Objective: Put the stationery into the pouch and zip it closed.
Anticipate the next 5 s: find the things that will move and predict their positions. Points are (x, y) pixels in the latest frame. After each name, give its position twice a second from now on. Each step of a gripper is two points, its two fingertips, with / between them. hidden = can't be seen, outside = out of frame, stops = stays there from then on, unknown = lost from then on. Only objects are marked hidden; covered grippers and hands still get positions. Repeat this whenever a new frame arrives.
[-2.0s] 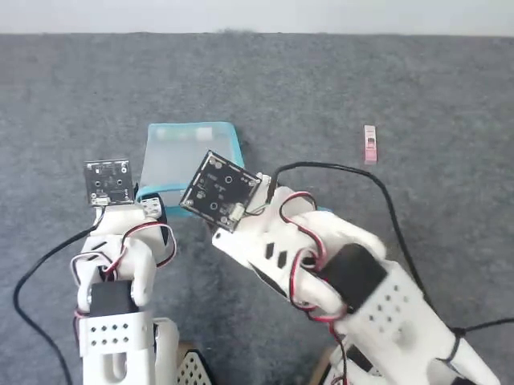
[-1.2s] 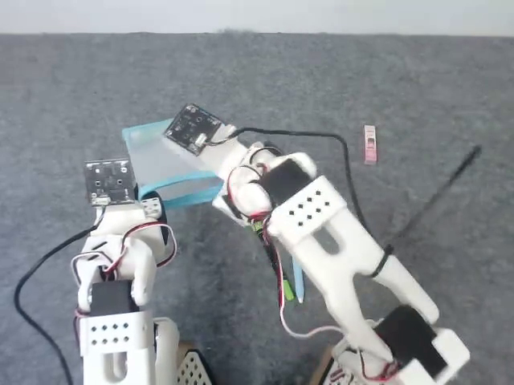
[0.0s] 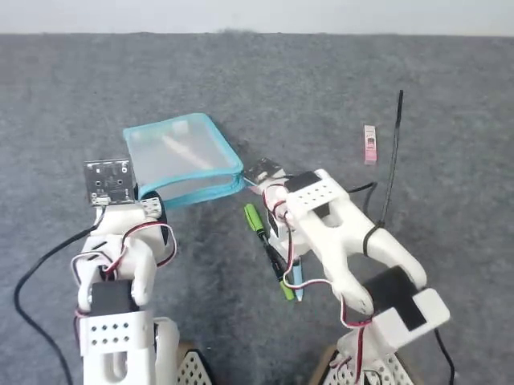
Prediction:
light blue pen: (296, 254) (295, 253) (308, 235) (306, 236) (305, 236) (316, 230) (308, 217) (301, 212) (342, 247) (312, 251) (263, 208)
right gripper: (286, 249)/(305, 239) (285, 249)/(302, 241) (324, 241)/(342, 233) (315, 243)/(333, 234) (305, 252)/(317, 247) (318, 249)/(327, 245) (324, 242)/(332, 237) (323, 241)/(330, 235) (347, 255)/(353, 248) (325, 264)/(331, 256) (285, 229)/(291, 222)

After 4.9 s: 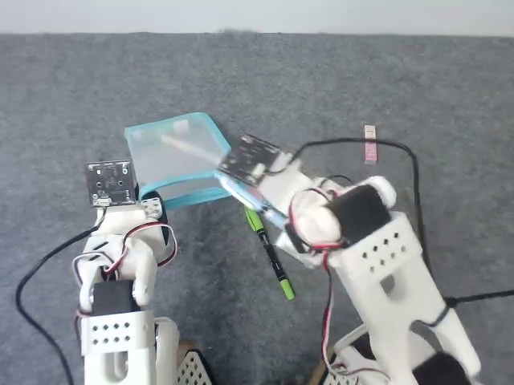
light blue pen: (267, 210) (250, 201) (252, 222) (238, 212) (208, 169) (210, 172) (207, 172) stops
green and black marker: (269, 252) (269, 252) (269, 252) (269, 252) (269, 252) (269, 252) (269, 252) (269, 252) (269, 252) (271, 249) (286, 242)
right gripper: (290, 233)/(296, 225) (263, 216)/(270, 209) (260, 232)/(266, 225) (244, 223)/(251, 216) (215, 181)/(225, 172) (226, 195)/(243, 182) (255, 246)/(272, 233) (261, 259)/(278, 247) (262, 258)/(277, 248) (266, 253)/(277, 246) (282, 245)/(290, 240)

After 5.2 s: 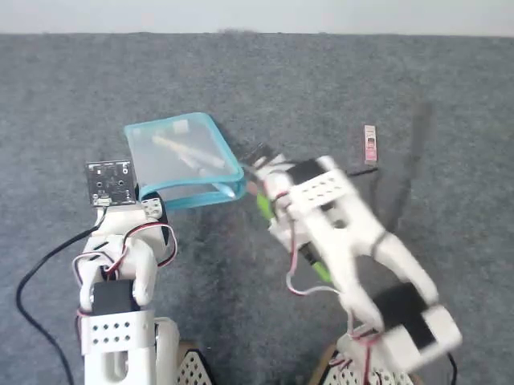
translucent blue-trimmed zip pouch: (184, 160) (184, 160) (184, 160) (184, 160) (184, 160) (183, 160) (178, 158) (171, 155) (168, 152) (195, 162) (195, 162)
pale pink pen: (189, 152) (189, 152) (189, 152) (189, 152) (189, 152) (189, 152) (182, 149) (174, 146) (170, 140) (190, 150) (190, 150)
light blue pen: (206, 173) (206, 173) (206, 173) (206, 173) (206, 173) (206, 173) (201, 167) (195, 160) (193, 152) (214, 172) (214, 172)
green and black marker: (294, 238) (277, 231) (261, 225) (252, 211) (251, 238) (240, 226) (230, 202) (220, 176) (218, 170) (255, 290) (254, 296)
left gripper: (139, 191)/(145, 192) (139, 191)/(145, 192) (139, 191)/(145, 192) (139, 191)/(145, 192) (139, 191)/(145, 192) (138, 191)/(145, 192) (138, 191)/(145, 192) (139, 191)/(145, 192) (139, 191)/(145, 192) (149, 192)/(156, 193) (148, 192)/(154, 193)
right gripper: (291, 242)/(299, 237) (273, 235)/(281, 228) (256, 227)/(263, 220) (248, 214)/(255, 207) (250, 243)/(257, 236) (237, 229)/(244, 222) (232, 205)/(238, 197) (229, 179)/(233, 171) (221, 160)/(237, 149) (231, 146)/(249, 134) (271, 234)/(289, 220)

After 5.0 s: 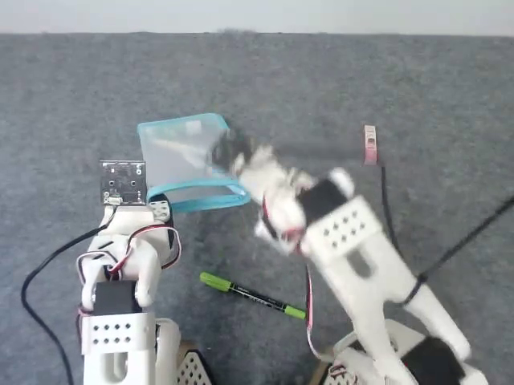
green and black marker: (254, 296) (254, 296) (254, 296) (254, 296) (254, 296) (254, 296) (255, 298) (269, 271) (282, 245) (290, 238) (295, 242)
right gripper: (271, 234)/(289, 220) (278, 272)/(292, 256) (284, 309)/(296, 292) (302, 316)/(313, 300) (295, 309)/(306, 293) (288, 315)/(297, 301) (289, 315)/(294, 306) (294, 286)/(299, 278) (300, 258)/(305, 250) (301, 248)/(306, 240) (299, 251)/(305, 243)

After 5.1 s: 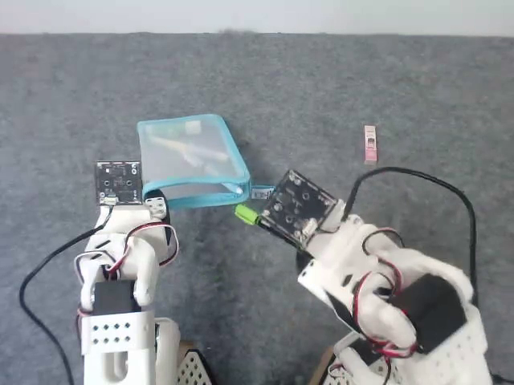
translucent blue-trimmed zip pouch: (194, 160) (193, 161) (192, 163) (190, 164) (194, 166) (199, 169) (194, 172) stops
pale pink pen: (189, 148) (188, 149) (187, 150) (185, 152) (191, 153) (202, 155) stops
light blue pen: (212, 172) (212, 172) (211, 172) (211, 172) (213, 174) (215, 178) (208, 185) stops
green and black marker: (296, 243) (273, 225) (240, 201) (207, 178) (192, 163) (192, 158) (188, 163) stops
small pink lead case: (370, 144) (370, 144) (370, 144) (370, 144) hidden hidden hidden hidden (369, 155) (334, 183) (269, 236)
left gripper: (144, 189)/(150, 190) (143, 188)/(150, 189) (143, 185)/(149, 186) (142, 183)/(148, 183) (143, 184)/(150, 185) (145, 190)/(151, 191) (138, 197)/(145, 198) stops
right gripper: (299, 251)/(305, 244) (290, 238)/(298, 230) (270, 214)/(281, 203) (249, 189)/(264, 176) (283, 190)/(302, 178) (353, 205)/(375, 197) (351, 173)/(373, 167) (357, 158)/(375, 155) (361, 160)/(375, 159) (330, 192)/(342, 189) (272, 246)/(281, 237)

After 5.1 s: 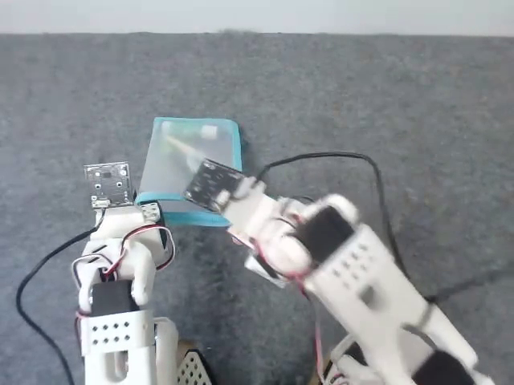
translucent blue-trimmed zip pouch: (194, 172) (191, 168) (189, 164) (185, 162) (181, 160) (178, 162) (179, 166) (181, 164) stops
pale pink pen: (198, 155) hidden hidden hidden hidden (178, 151) (179, 156) (183, 156) stops
light blue pen: (208, 185) hidden hidden hidden hidden (196, 166) (196, 170) (198, 171) stops
green and black marker: (189, 164) hidden hidden hidden hidden (174, 160) (174, 164) (177, 162) stops
small pink lead case: (252, 250) hidden hidden hidden hidden (158, 161) (159, 163) (161, 158) stops
left gripper: (137, 197)/(143, 198) (137, 197)/(143, 198) (137, 197)/(143, 197) (133, 190)/(140, 191) (130, 184)/(137, 184) (125, 176)/(132, 177) (123, 176)/(130, 177) (128, 182)/(134, 183) stops
right gripper: (256, 260)/(264, 250) (225, 232)/(233, 223) (195, 211)/(204, 201) (229, 200)/(242, 189) (264, 188)/(281, 177) (278, 203)/(296, 190) (253, 227)/(269, 213) (230, 213)/(244, 200) (229, 212)/(242, 199) (243, 227)/(253, 212) (234, 204)/(244, 192)

